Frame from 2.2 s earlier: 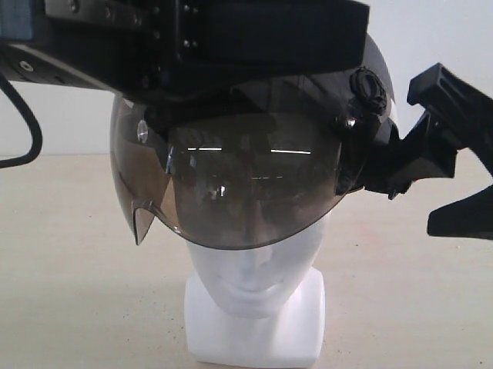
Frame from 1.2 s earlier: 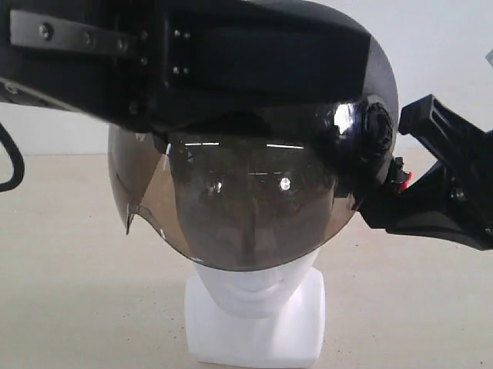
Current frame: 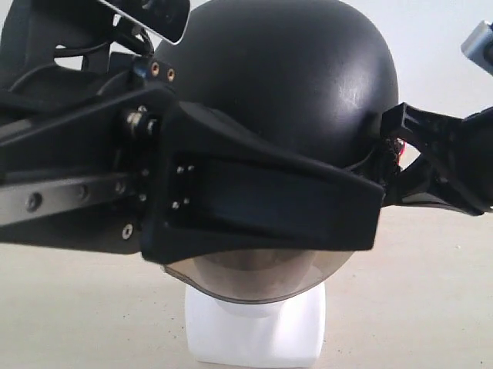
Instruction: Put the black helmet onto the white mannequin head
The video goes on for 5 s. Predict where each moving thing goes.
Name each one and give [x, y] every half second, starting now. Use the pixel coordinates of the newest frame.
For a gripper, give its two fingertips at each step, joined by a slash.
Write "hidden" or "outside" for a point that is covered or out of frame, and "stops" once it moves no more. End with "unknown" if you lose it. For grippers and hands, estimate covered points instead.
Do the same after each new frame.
black helmet with tinted visor: [262, 146] [259, 146] [258, 146] [259, 146] [258, 147] [254, 149] [251, 153] [249, 155] [251, 155] [253, 154] [255, 154]
left gripper: [378, 218]/[293, 208] [388, 202]/[302, 198] [410, 198]/[317, 195] [434, 206]/[331, 200] [435, 200]/[331, 197] [437, 187]/[331, 190] [411, 51]/[315, 72] outside outside outside [246, 8]/[220, 4]
right gripper: [374, 192]/[389, 202] [378, 175]/[395, 183] [383, 163]/[401, 170] [392, 154]/[411, 162] [402, 146]/[420, 155] outside outside [374, 6]/[381, 14] [319, 26]/[329, 58] [250, 52]/[264, 114] [181, 77]/[199, 169]

